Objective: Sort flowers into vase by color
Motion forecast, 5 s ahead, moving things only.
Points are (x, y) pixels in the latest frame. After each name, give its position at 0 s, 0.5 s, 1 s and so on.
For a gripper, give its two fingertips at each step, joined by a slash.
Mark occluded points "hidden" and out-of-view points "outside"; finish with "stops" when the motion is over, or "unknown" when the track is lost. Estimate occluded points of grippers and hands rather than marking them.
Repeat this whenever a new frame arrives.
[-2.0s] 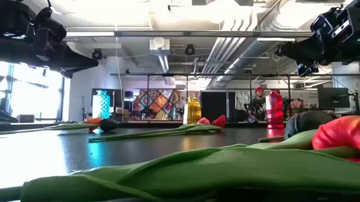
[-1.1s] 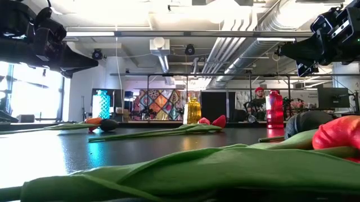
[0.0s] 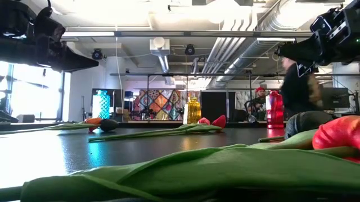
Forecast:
left gripper: (99, 62)/(98, 65) (103, 54)/(102, 57) (103, 53)/(103, 56) (103, 52)/(102, 58) (96, 87)/(90, 93) (72, 110)/(63, 113) (69, 117)/(61, 119) (68, 123)/(59, 123) (65, 129)/(56, 127) (63, 132)/(58, 130) (64, 132)/(61, 130)
right gripper: (278, 49)/(278, 53) (276, 50)/(277, 53) (273, 49)/(273, 53) (265, 54)/(266, 60) (250, 54)/(253, 68) (242, 67)/(248, 80) (237, 70)/(243, 84) (233, 62)/(239, 77) (228, 52)/(234, 66) (226, 48)/(232, 62) (226, 48)/(232, 62)

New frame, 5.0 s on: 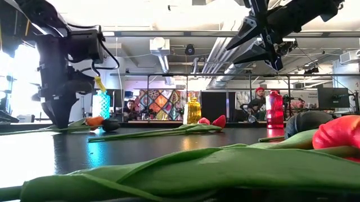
orange tulip: (67, 126) (71, 113) (78, 104) (90, 97) (109, 73) (118, 54) (115, 53) (107, 56) (111, 55) (107, 62) (105, 70)
left gripper: (64, 132)/(61, 130) (75, 116)/(72, 114) (91, 103)/(89, 102) (111, 88)/(108, 88) (122, 59)/(120, 61) (124, 40)/(123, 42) (121, 38)/(119, 40) (114, 42)/(112, 43) (114, 40)/(112, 42) (113, 50)/(111, 53) (110, 56)/(106, 61)
right gripper: (226, 48)/(232, 62) (225, 48)/(231, 62) (224, 48)/(231, 62) (223, 45)/(229, 59) (220, 40)/(226, 54) (220, 42)/(227, 55) stops

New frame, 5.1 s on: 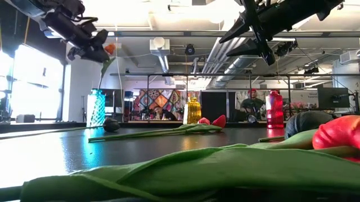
left gripper: (109, 57)/(105, 62) (104, 45)/(97, 51) (98, 31)/(90, 39) (96, 29)/(89, 39) (100, 27)/(94, 39) (104, 29)/(98, 42) (108, 34)/(102, 48) (121, 47)/(112, 64) (129, 50)/(117, 68) (132, 47)/(119, 66) (146, 34)/(135, 56)
right gripper: (219, 42)/(226, 56) (219, 42)/(226, 56) (231, 55)/(239, 70) (248, 75)/(262, 86) (263, 88)/(280, 100) (277, 98)/(295, 109) (293, 106)/(312, 113) outside outside outside outside

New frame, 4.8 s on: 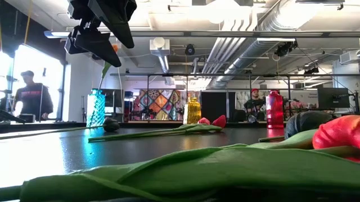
orange tulip: hidden (349, 84) (298, 29) (205, 7) (183, 5) (165, 9) (163, 29) (172, 31) (184, 27) stops
left gripper: (133, 48)/(120, 66) (166, 13)/(157, 40) (166, 0)/(175, 13) (177, 0)/(184, 0) (184, 0)/(190, 0) (189, 1)/(193, 3) (185, 10)/(189, 17) (196, 10)/(198, 15) (203, 5)/(204, 9) (204, 3)/(204, 6) (199, 2)/(199, 6)
right gripper: outside outside (350, 19)/(354, 25) (227, 0)/(229, 6) (215, 0)/(218, 4) (205, 0)/(208, 2) (199, 0)/(204, 0) (210, 0)/(219, 0) outside outside (239, 0)/(247, 0)

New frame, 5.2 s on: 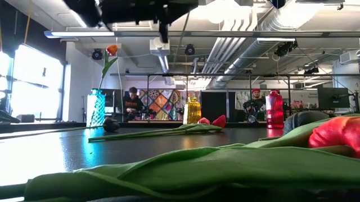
orange tulip: (184, 29) (162, 30) (138, 29) (119, 31) (101, 36) (102, 46) (105, 57) (105, 65) stops
left gripper: (197, 2)/(197, 6) (173, 5)/(173, 9) (144, 14)/(144, 18) (124, 20)/(124, 24) (106, 27)/(104, 29) (107, 38)/(104, 40) (111, 46)/(106, 50) (109, 50)/(103, 54) (103, 50)/(101, 55) (99, 45)/(97, 50) (95, 39)/(92, 46)
right gripper: (239, 0)/(247, 0) (234, 16)/(237, 26) (226, 25)/(231, 34) (224, 27)/(229, 36) (222, 29)/(228, 38) (222, 30)/(227, 39) (222, 30)/(227, 39) (222, 29)/(227, 38) (221, 30)/(226, 39) (220, 32)/(226, 41) (220, 34)/(226, 44)

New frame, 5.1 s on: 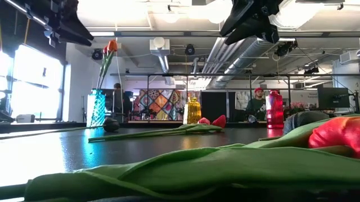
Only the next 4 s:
red tulip: (222, 164) (222, 164) (222, 164) (222, 164) (222, 164) (222, 164) (222, 164) (229, 166) (238, 168)
left gripper: (94, 38)/(91, 45) (83, 52)/(80, 60) (78, 61)/(76, 69) (85, 58)/(84, 70) (101, 63)/(100, 78) (94, 88)/(99, 89) (87, 112)/(98, 101) (96, 146)/(112, 128) (110, 183)/(129, 159)
right gripper: (220, 35)/(226, 44) (232, 76)/(240, 85) (252, 108)/(262, 116) (258, 110)/(267, 120) (264, 112)/(272, 123) (281, 120)/(290, 129) (298, 128)/(309, 136) outside outside

